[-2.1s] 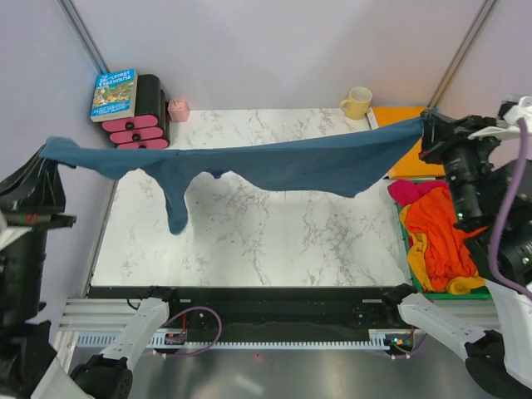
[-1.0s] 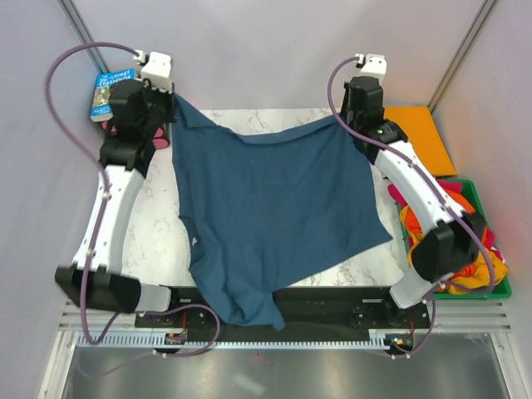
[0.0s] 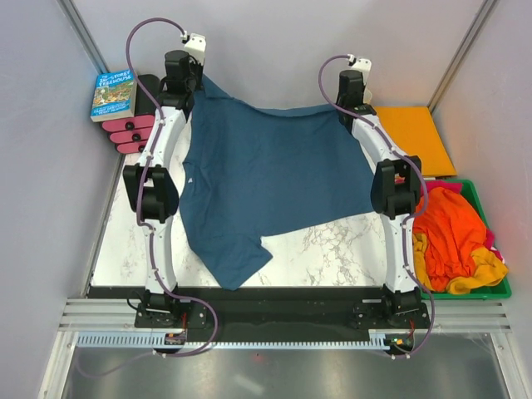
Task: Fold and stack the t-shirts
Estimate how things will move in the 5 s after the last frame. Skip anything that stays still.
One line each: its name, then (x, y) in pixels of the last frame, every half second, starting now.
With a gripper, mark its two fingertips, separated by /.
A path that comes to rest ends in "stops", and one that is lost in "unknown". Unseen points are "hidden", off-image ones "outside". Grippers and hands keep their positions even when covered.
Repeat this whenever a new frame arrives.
blue t-shirt: (265, 173) (264, 177) (265, 183) (266, 188) (266, 192) stops
robot's left gripper: (193, 72)/(193, 72) (189, 94)/(189, 94) (181, 100)/(181, 100) (189, 135)/(189, 135) (193, 159)/(193, 159) (196, 167)/(196, 167) (198, 179)/(203, 181) (193, 164)/(208, 169) (203, 159)/(215, 163) (200, 164)/(212, 168) (198, 154)/(205, 157)
robot's right gripper: (350, 95)/(350, 95) (347, 104)/(347, 104) (353, 110)/(353, 110) (356, 122)/(356, 122) (360, 126)/(360, 126) (361, 145)/(361, 145) (361, 143)/(364, 144) (350, 128)/(365, 133) (340, 125)/(344, 126) (335, 137)/(344, 140) (328, 120)/(340, 123)

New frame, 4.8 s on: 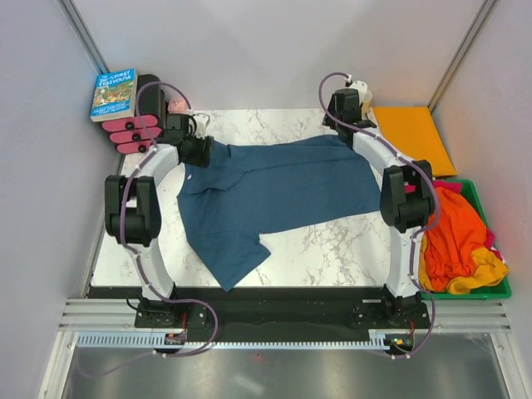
blue t-shirt: (266, 193) (266, 193) (264, 192) (245, 193) (237, 193) stops
robot's left gripper: (193, 158)/(209, 163) (202, 184)/(202, 184) (192, 193)/(192, 193) (161, 187)/(161, 187) (182, 159)/(184, 160) (199, 183)/(200, 184) (192, 194)/(192, 194) (188, 188)/(192, 190) (173, 190)/(182, 193) (184, 219)/(190, 221) (180, 196)/(188, 197)
robot's right gripper: (329, 118)/(343, 122) (323, 137)/(335, 140) (323, 142)/(336, 144) (325, 143)/(338, 146) (324, 126)/(324, 126) (330, 146)/(330, 146) (336, 141)/(336, 141) (328, 139)/(340, 142) (291, 176)/(306, 176) (280, 205)/(294, 202) (274, 204)/(288, 200)

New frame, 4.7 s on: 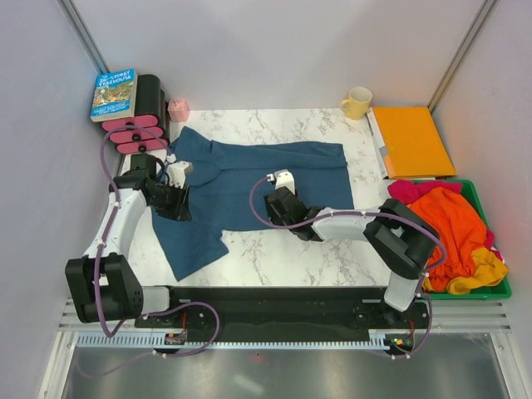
robot's left gripper: (185, 217)/(190, 218) (180, 189)/(190, 190) (189, 204)/(212, 209) (179, 187)/(204, 190) (178, 187)/(204, 190) (179, 188)/(204, 190) (204, 186)/(232, 182) (203, 233)/(222, 220) (193, 222)/(219, 208) (168, 247)/(189, 231) (182, 265)/(199, 249)
robot's right gripper: (272, 212)/(286, 208) (276, 189)/(291, 186) (282, 181)/(298, 178) (301, 198)/(318, 196) (314, 200)/(332, 199) (313, 211)/(330, 209) (313, 210)/(330, 208) (313, 211)/(330, 209) (313, 211)/(330, 209) (311, 216)/(327, 214) (309, 217)/(325, 215)

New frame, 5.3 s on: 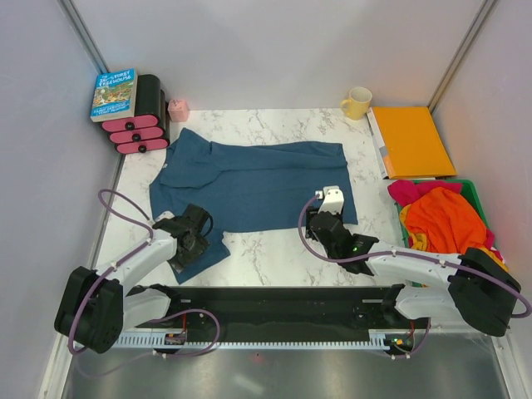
blue t-shirt: (240, 194) (240, 194) (240, 194) (241, 194) (247, 188) (247, 188) (247, 188) (248, 190) (253, 192) (257, 191) (257, 187)
robot's left gripper: (184, 266)/(200, 252) (187, 267)/(206, 253) (192, 271)/(206, 260) (202, 262)/(202, 262) (207, 226)/(207, 226) (210, 224)/(210, 224) (212, 224)/(212, 224) (211, 222)/(211, 222) (199, 214)/(199, 214) (193, 216)/(193, 216) (201, 188)/(201, 188)
robot's right gripper: (307, 220)/(323, 218) (307, 221)/(323, 219) (307, 221)/(323, 219) (307, 221)/(323, 219) (326, 214)/(341, 215) (345, 211)/(358, 214) (343, 210)/(353, 212) (346, 218)/(346, 218) (350, 211)/(350, 211) (357, 211)/(357, 211) (359, 201)/(359, 201)

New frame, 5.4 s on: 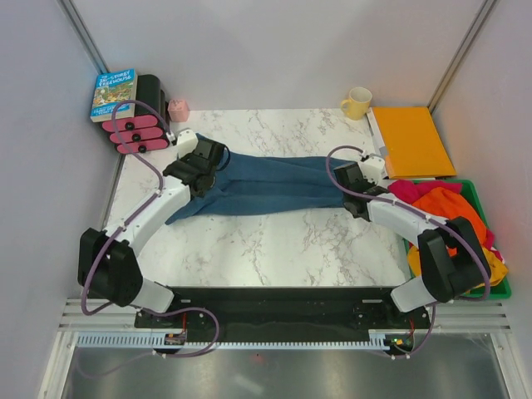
robot's left gripper: (195, 178)/(195, 178) (194, 175)/(194, 175) (174, 195)/(174, 195) (175, 208)/(175, 208) (188, 186)/(188, 186) (192, 181)/(192, 181) (194, 176)/(194, 176) (196, 172)/(196, 172) (197, 171)/(197, 171) (197, 169)/(197, 169) (200, 167)/(200, 167)
robot's right gripper: (359, 196)/(359, 196) (357, 187)/(357, 187) (358, 204)/(358, 204) (361, 211)/(361, 211) (363, 193)/(363, 193) (364, 197)/(364, 197) (362, 192)/(362, 192) (361, 182)/(361, 182) stops

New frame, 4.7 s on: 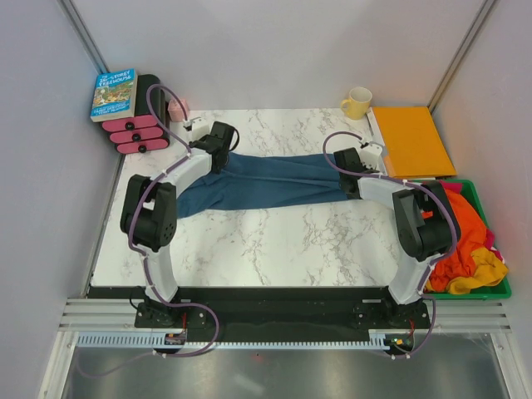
blue t-shirt: (258, 180) (258, 180) (258, 180) (258, 180) (256, 185) (251, 205) (251, 211) stops
robot's left gripper: (198, 166)/(198, 166) (191, 170)/(208, 163) (206, 171)/(224, 164) (211, 188)/(226, 183) (213, 203)/(227, 199) (201, 229)/(215, 224) (197, 227)/(217, 216) (189, 219)/(209, 206) (153, 211)/(168, 193) (165, 222)/(178, 207) (205, 235)/(220, 227)
robot's right gripper: (361, 184)/(361, 184) (359, 183)/(364, 185) (350, 177)/(350, 177) (341, 194)/(341, 194) (340, 195)/(340, 195) (337, 218)/(337, 218) (316, 203)/(321, 204) (264, 199)/(271, 197) (217, 205)/(223, 199) (231, 188)/(239, 183) (308, 168)/(316, 168)

